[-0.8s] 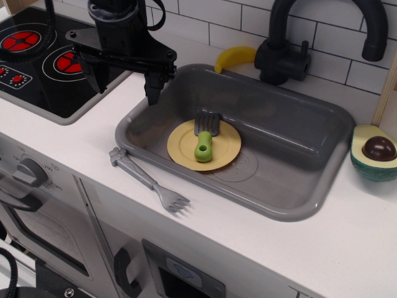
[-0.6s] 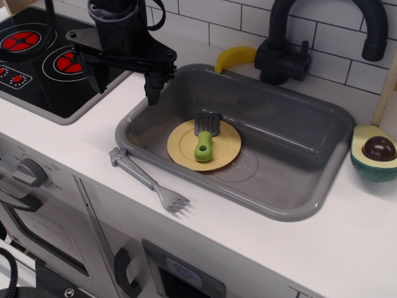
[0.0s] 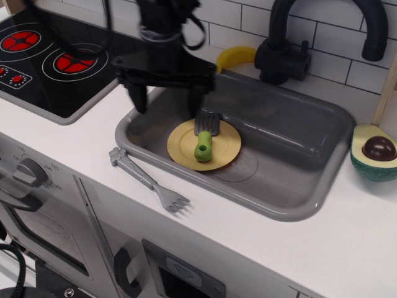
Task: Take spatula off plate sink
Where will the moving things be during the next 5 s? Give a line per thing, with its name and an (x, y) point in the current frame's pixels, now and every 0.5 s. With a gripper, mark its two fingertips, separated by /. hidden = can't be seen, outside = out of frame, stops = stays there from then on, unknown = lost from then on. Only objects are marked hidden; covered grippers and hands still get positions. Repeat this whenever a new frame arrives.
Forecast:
green-handled spatula: (205, 137) (205, 137) (205, 137) (205, 137) (204, 136) (200, 125) (213, 140) (241, 160) (257, 178) (252, 187) (251, 188)
black robot gripper: (141, 112)/(193, 116) (166, 129)/(215, 125) (169, 145)/(215, 140) (176, 154)/(216, 151) (186, 155)/(215, 152) (184, 143)/(209, 142) (189, 151)/(211, 162) (218, 161)/(225, 177) (240, 170)/(237, 187) (240, 159)/(238, 179) (243, 132)/(243, 158)

